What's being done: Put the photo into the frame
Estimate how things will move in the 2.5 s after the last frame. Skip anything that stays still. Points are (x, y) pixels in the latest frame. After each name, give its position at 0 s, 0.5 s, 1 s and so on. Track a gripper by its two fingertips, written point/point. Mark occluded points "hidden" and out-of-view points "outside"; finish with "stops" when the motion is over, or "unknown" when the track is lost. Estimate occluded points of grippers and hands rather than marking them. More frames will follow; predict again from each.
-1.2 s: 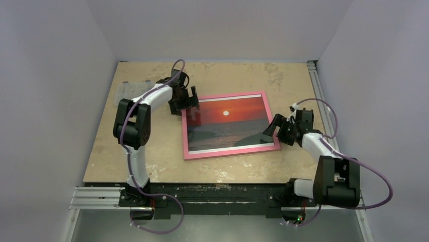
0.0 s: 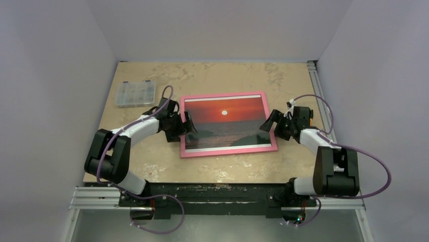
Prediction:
robot's left gripper: (181, 140)/(197, 133) (179, 138)/(195, 132) (175, 128)/(192, 123) (151, 122)/(171, 120) (134, 133)/(155, 128) (134, 126)/(155, 122)
robot's right gripper: (260, 128)/(272, 134) (258, 132)/(271, 138) (258, 130)/(271, 137) (265, 117)/(280, 122) (277, 120)/(296, 123) (280, 116)/(299, 120)

